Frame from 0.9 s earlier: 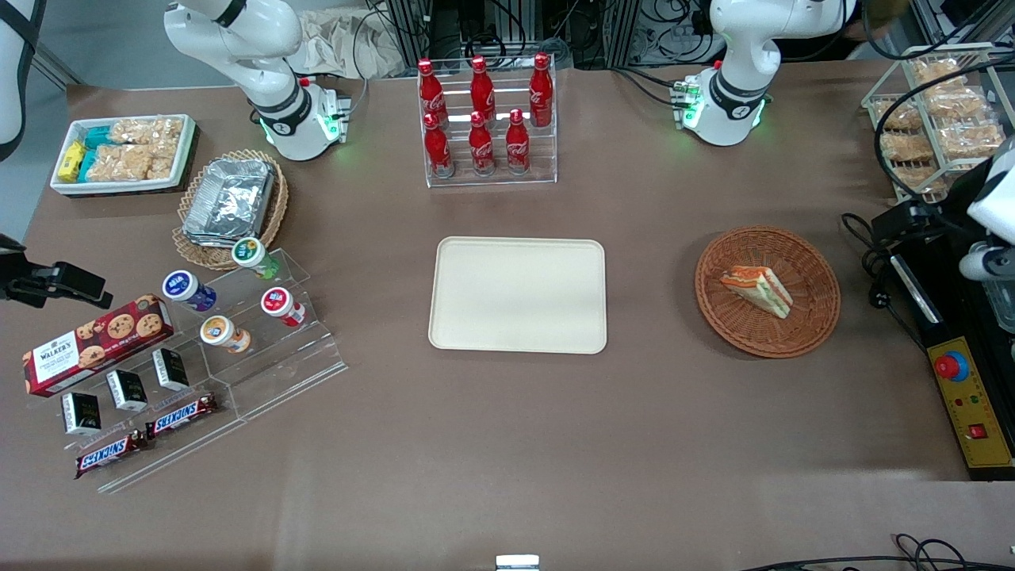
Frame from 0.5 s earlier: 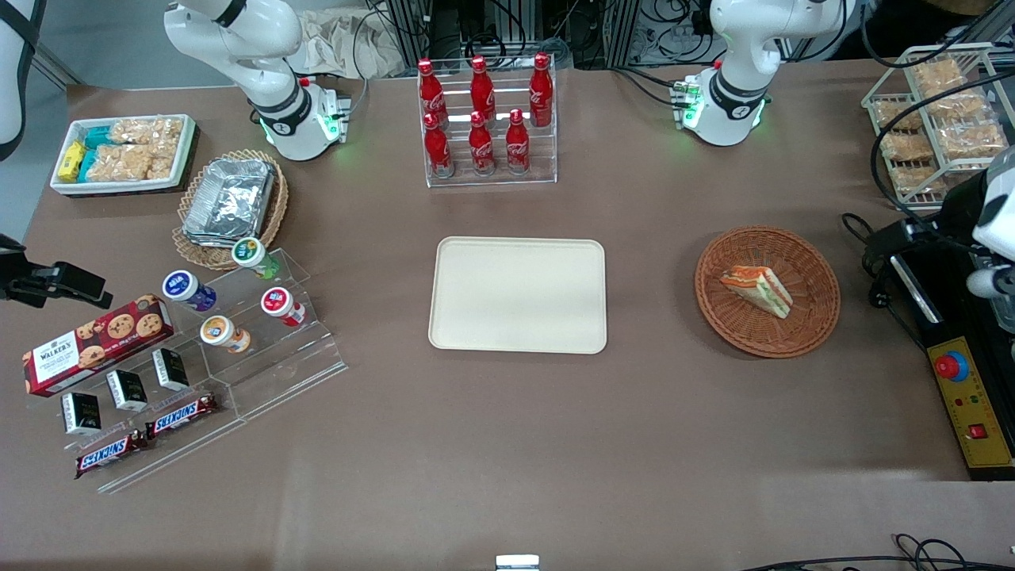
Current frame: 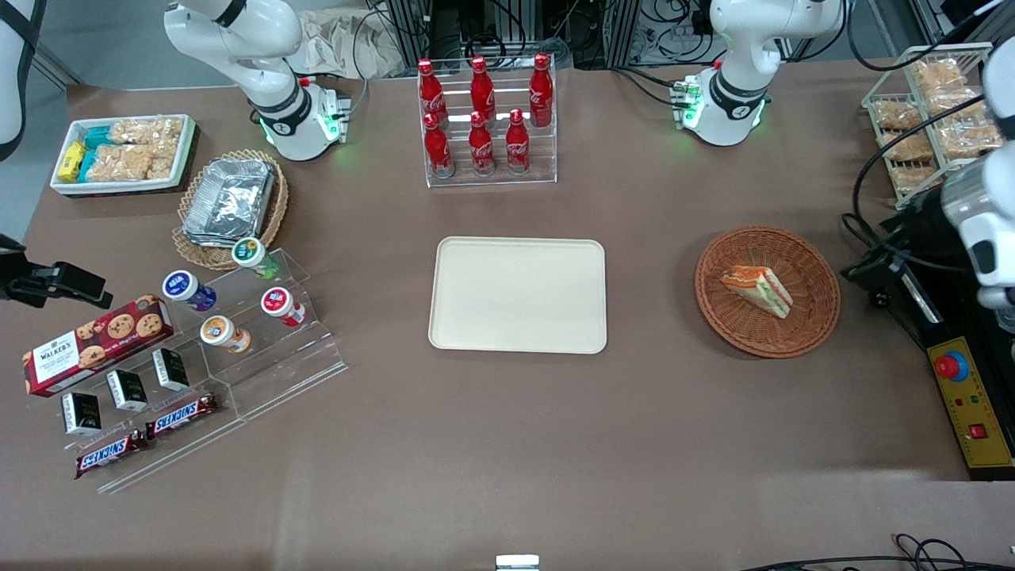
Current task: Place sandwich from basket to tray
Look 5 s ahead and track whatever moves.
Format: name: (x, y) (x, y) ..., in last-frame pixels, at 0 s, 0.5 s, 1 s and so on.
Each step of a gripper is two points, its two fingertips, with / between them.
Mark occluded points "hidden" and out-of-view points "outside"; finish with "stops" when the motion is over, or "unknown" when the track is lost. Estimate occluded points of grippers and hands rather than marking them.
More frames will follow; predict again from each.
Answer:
wrapped triangular sandwich: (760, 290) (760, 290) (760, 290) (760, 290) (760, 290) (763, 288) (792, 274) (768, 259) (700, 254) (629, 273) (586, 284)
gripper: (849, 277)/(884, 232) (799, 288)/(810, 242) (778, 296)/(784, 255) (760, 292)/(765, 253) (752, 293)/(761, 258) (755, 289)/(759, 274) (785, 269)/(790, 261) (783, 238)/(792, 231) (700, 216)/(712, 213) (614, 251)/(625, 250) (576, 266)/(586, 265)

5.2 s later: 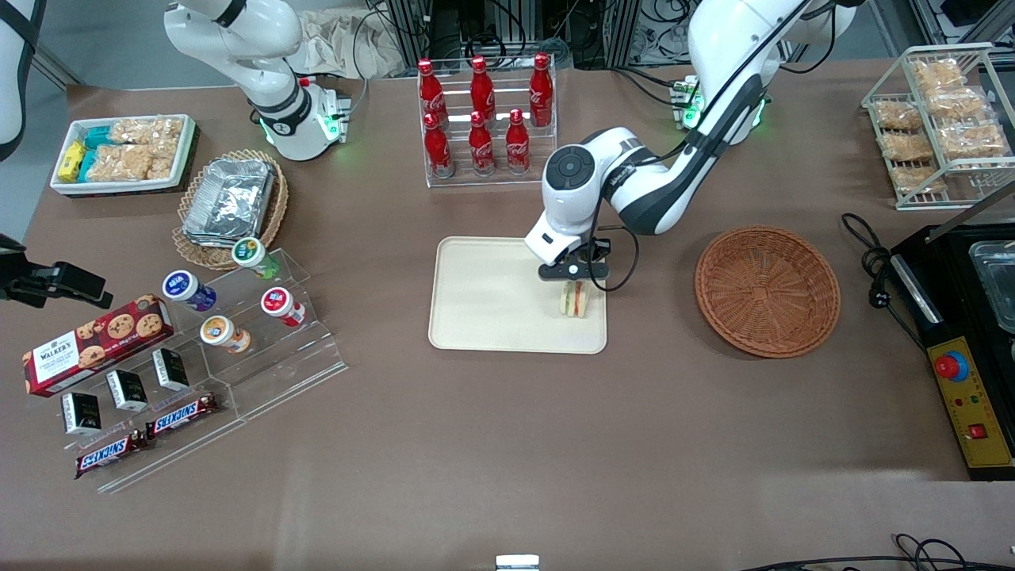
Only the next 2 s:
gripper: (571, 265)/(581, 265) (576, 263)/(585, 263) (568, 272)/(597, 269) (558, 279)/(603, 265) (680, 257)/(730, 226)

